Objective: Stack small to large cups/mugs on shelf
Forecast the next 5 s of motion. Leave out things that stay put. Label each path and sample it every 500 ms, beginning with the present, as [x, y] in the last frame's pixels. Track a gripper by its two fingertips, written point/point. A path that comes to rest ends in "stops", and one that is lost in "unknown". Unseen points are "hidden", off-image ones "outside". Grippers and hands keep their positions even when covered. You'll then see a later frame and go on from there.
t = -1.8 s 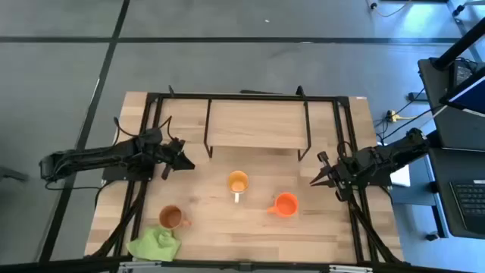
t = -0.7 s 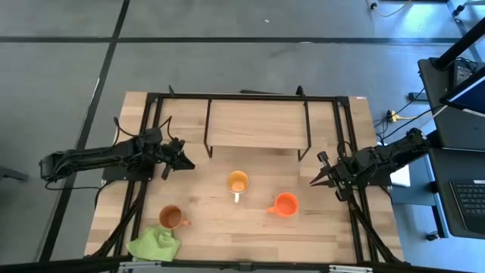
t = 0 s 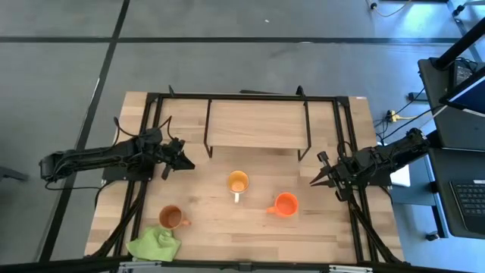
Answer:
robot's left gripper: [195, 167]/[195, 169] [195, 167]/[195, 169] [196, 165]/[196, 166] [199, 155]/[199, 156] [193, 156]/[193, 156] [173, 178]/[173, 178] [165, 194]/[165, 194] [159, 209]/[159, 209] [171, 208]/[171, 208] [175, 205]/[175, 205] [178, 198]/[178, 203]
robot's right gripper: [311, 186]/[310, 184] [311, 186]/[310, 184] [311, 185]/[310, 183] [317, 162]/[316, 160] [322, 157]/[321, 155] [330, 156]/[330, 154] [314, 143]/[314, 141] [307, 148]/[307, 145] stops

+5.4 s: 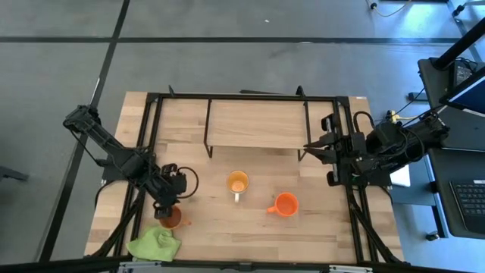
white mug with yellow interior: [238, 184] [238, 184] [238, 184] [238, 184] [238, 184] [238, 184] [238, 184] [238, 184] [238, 183] [237, 181] [233, 165]
robot's left gripper: [182, 194]/[181, 201] [208, 174]/[204, 181] [222, 174]/[216, 178] [229, 182]/[223, 184] [232, 184]/[226, 186] [232, 183]/[226, 185] [232, 183]/[226, 185] [231, 187]/[226, 189] [231, 188]/[227, 189] [230, 185]/[230, 186] [229, 172]/[229, 173]

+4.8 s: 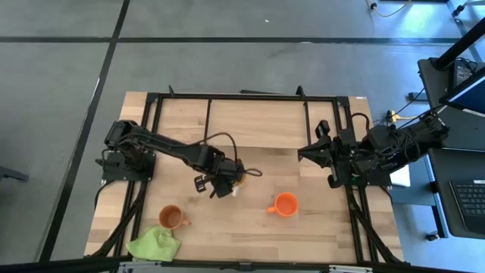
white mug with yellow interior: [236, 179] [230, 145] [226, 136] [223, 127] [221, 120] [221, 121] [218, 121] [221, 123] [221, 119] stops
robot's left gripper: [227, 180]/[226, 180] [223, 149]/[223, 150] [219, 130]/[219, 130] [219, 125]/[218, 125] [214, 127]/[214, 128] [215, 129]/[215, 129] [213, 129]/[212, 129] [216, 130]/[215, 130] [216, 126]/[215, 127] [217, 125]/[215, 128] [213, 121]/[211, 124]
robot's right gripper: [299, 153]/[299, 151] [299, 152]/[298, 150] [299, 149]/[298, 147] [290, 142]/[290, 141] [293, 134]/[293, 132] [274, 127]/[275, 126] [261, 119]/[261, 119] [256, 115]/[257, 114] [256, 115]/[257, 114] [256, 114]/[257, 114] [252, 116]/[252, 116]

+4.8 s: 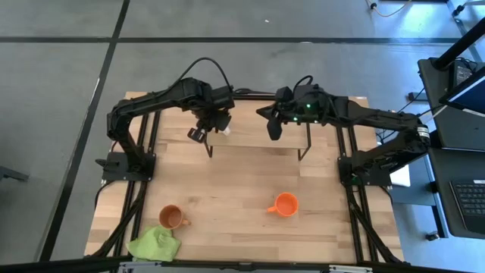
robot's left gripper: [214, 123]/[213, 126] [207, 115]/[206, 118] [205, 109]/[205, 110] [201, 107]/[201, 108] [208, 109]/[208, 111] [210, 110]/[210, 111] [213, 107]/[213, 109] [214, 106]/[214, 107] stops
robot's right gripper: [256, 113]/[256, 113] [247, 121]/[247, 121] [241, 126]/[241, 126] [234, 131]/[234, 131] [232, 134]/[232, 134] [233, 127]/[233, 127] [232, 130]/[232, 130] [229, 131]/[229, 131] [228, 132]/[228, 132] [232, 128]/[232, 128] [229, 132]/[229, 132]

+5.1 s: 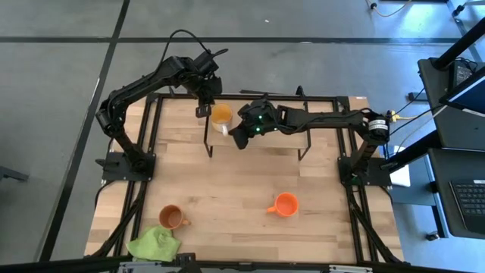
robot's left gripper: [214, 104]/[214, 104] [217, 107]/[217, 107] [219, 107]/[219, 107] [222, 109]/[222, 109] [224, 108]/[224, 108] [224, 107]/[224, 107] [219, 105]/[219, 105] [209, 96]/[209, 99] [197, 123]/[197, 126] [182, 151]/[182, 154] [183, 181]/[183, 184]
robot's right gripper: [228, 133]/[228, 133] [227, 133]/[227, 133] [227, 134]/[227, 134] [227, 134]/[227, 134] [226, 137]/[226, 137] [224, 136]/[224, 136] [225, 134]/[225, 134] [237, 129]/[238, 127] [272, 131]/[273, 130] [276, 141]/[277, 139] [283, 177]/[284, 175]

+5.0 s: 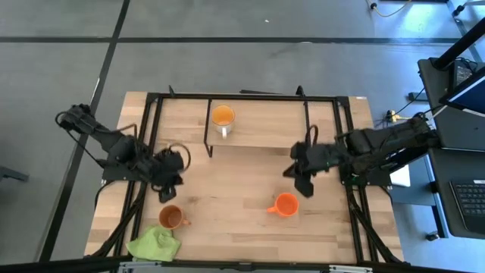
brown mug: [173, 218] [173, 218] [173, 218] [173, 218] [172, 217] [171, 217] [170, 217] [172, 216] [175, 211] [177, 208] [178, 208]
robot's left gripper: [183, 181]/[183, 184] [165, 203]/[164, 206] [165, 200]/[164, 207] [169, 205]/[169, 212] [171, 207]/[170, 213] [164, 206]/[165, 213] [169, 205]/[169, 206] [181, 204]/[180, 204] [186, 201]/[186, 201] [189, 199]/[187, 201] [181, 184]/[180, 189]
robot's right gripper: [283, 177]/[284, 175] [271, 199]/[272, 198] [268, 199]/[270, 195] [266, 198]/[268, 193] [265, 203]/[267, 198] [264, 202]/[266, 197] [264, 202]/[266, 197] [264, 201]/[266, 196] [262, 198]/[265, 193] stops

